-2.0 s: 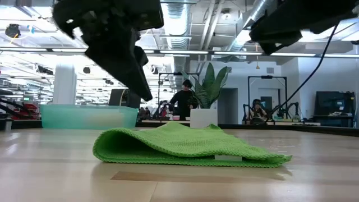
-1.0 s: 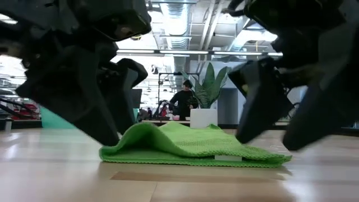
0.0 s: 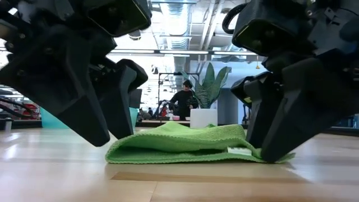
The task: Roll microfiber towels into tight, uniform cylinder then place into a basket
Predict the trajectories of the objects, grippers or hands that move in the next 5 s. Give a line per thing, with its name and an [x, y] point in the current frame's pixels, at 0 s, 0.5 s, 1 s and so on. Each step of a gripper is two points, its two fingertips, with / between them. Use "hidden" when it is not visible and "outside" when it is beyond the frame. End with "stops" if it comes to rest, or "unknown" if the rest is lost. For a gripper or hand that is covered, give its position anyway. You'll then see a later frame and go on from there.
green microfiber towel: [190, 145] [191, 145] [191, 145] [203, 130] [214, 115] [216, 115] [216, 118] [216, 121] [217, 126] [221, 131] [221, 130]
robot's left gripper: [136, 141]/[115, 144] [141, 134]/[118, 142] [141, 159]/[121, 171] [141, 161]/[140, 162] [144, 100]/[144, 100] [127, 9]/[126, 9] [150, 31]/[150, 31] [161, 91]/[161, 91] [168, 102]/[168, 102] [163, 105]/[162, 106] [133, 105]/[131, 109]
robot's right gripper: [281, 169]/[259, 163] [278, 170]/[266, 166] [278, 172]/[266, 169] [309, 169]/[306, 169] [336, 136]/[335, 136] outside [290, 32]/[290, 32] [249, 100]/[249, 100] [244, 118]/[244, 118] [243, 120]/[243, 120] [236, 113]/[236, 113]

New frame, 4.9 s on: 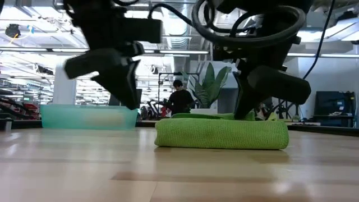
green microfiber towel: [222, 132] [219, 120] [216, 123] [217, 129] [218, 132] stops
robot's left gripper: [139, 106]/[137, 109] [124, 104]/[121, 108] [124, 104]/[121, 108] [123, 104]/[120, 108] [135, 99]/[133, 102] [169, 80]/[170, 82] [177, 74]/[179, 76] [183, 72]/[185, 73] [188, 82]/[190, 83] [187, 103]/[188, 104] [171, 135]/[172, 136]
robot's right gripper: [238, 117]/[238, 117] [228, 86]/[228, 86] [220, 92]/[220, 92] [219, 98]/[218, 96] [230, 100]/[229, 95] [233, 67]/[233, 63] [258, 70]/[255, 69] [247, 69]/[243, 70] [237, 95]/[232, 93] [232, 115]/[229, 114] [240, 128]/[239, 127]

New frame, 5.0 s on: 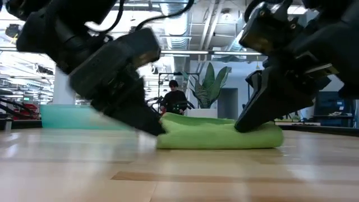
green microfiber towel: [217, 133] [212, 134] [204, 135] [196, 135] [191, 135] stops
robot's left gripper: [171, 135]/[172, 136] [165, 132]/[165, 133] [186, 116]/[188, 116] [180, 147]/[182, 148] [142, 83]/[141, 83] [151, 55]/[148, 58] [165, 89]/[161, 95] [165, 131]/[157, 147] [162, 142]/[156, 160] [153, 130]/[145, 148] [146, 144]/[143, 152]
robot's right gripper: [240, 128]/[239, 127] [251, 137]/[250, 137] [238, 110]/[238, 110] [253, 145]/[252, 145] [256, 66]/[255, 66] [267, 26]/[264, 27] [268, 30]/[257, 34] [263, 95]/[245, 87] [252, 151]/[236, 138] [247, 161]/[237, 152] [248, 161]/[242, 156]

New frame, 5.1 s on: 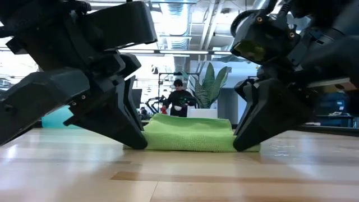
green microfiber towel: [192, 135] [210, 138] [188, 141] [188, 133] [188, 133] [188, 135] [187, 136] [186, 138] [187, 141] stops
robot's left gripper: [145, 149]/[144, 151] [124, 146]/[124, 146] [100, 152]/[100, 152] [93, 149]/[93, 149] [85, 151]/[84, 151] [37, 162]/[25, 160] [106, 100]/[90, 98] [164, 105]/[164, 105] [143, 136]/[143, 136] [124, 157]/[124, 157] [120, 160]/[120, 160]
robot's right gripper: [248, 160]/[244, 158] [306, 154]/[304, 155] [282, 152]/[281, 152] [278, 117]/[278, 118] [262, 140]/[262, 141] [259, 152]/[260, 153] [256, 152]/[256, 153] [257, 152]/[257, 153] [261, 153]/[261, 154] [261, 151]/[262, 155] [282, 130]/[283, 155]

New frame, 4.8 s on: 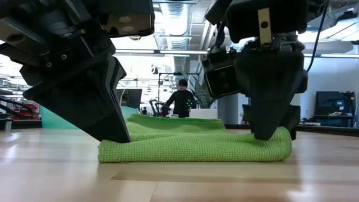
green microfiber towel: [191, 141] [188, 140] [187, 139] [184, 140] [179, 140] [178, 137] [178, 137] [178, 138] [179, 139] [193, 141] [193, 140]
robot's left gripper: [121, 159]/[121, 159] [118, 161]/[118, 161] [116, 163]/[116, 163] [115, 164]/[115, 164] [115, 153]/[115, 153] [135, 109]/[135, 109] [150, 81]/[143, 84] [152, 120]/[137, 138] [143, 147]/[133, 168] [133, 162]/[133, 164] [127, 167]/[126, 168]
robot's right gripper: [273, 142]/[274, 160] [300, 92]/[294, 115] [271, 97]/[257, 108] [246, 131]/[245, 132] [248, 152]/[248, 152] [249, 152]/[248, 153] [247, 151]/[247, 152] [247, 151]/[247, 152] [249, 152]/[249, 153] [270, 156]/[268, 157] [270, 146]/[262, 153]

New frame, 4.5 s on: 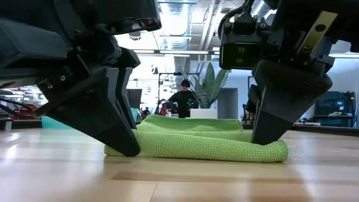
green microfiber towel: [193, 141] [193, 140] [193, 140] [193, 140] [189, 139] [185, 139] [183, 139] [182, 139] [181, 139] [178, 139] [198, 143]
robot's left gripper: [133, 162]/[133, 164] [127, 167]/[126, 168] [127, 167]/[126, 169] [127, 169]/[126, 171] [124, 171]/[123, 172] [126, 157]/[125, 159] [125, 157]/[124, 158] [125, 156]/[124, 158] [126, 156]/[125, 157] [126, 156]/[125, 157] [107, 148]/[105, 148]
robot's right gripper: [270, 156]/[268, 157] [270, 146]/[262, 153] [299, 41]/[282, 55] [349, 62]/[304, 64] [285, 154]/[249, 130] [269, 162]/[246, 145] [281, 136]/[252, 120] [278, 123]/[245, 111] [268, 162]/[240, 143] [248, 157]/[237, 148] [323, 172]/[314, 174]

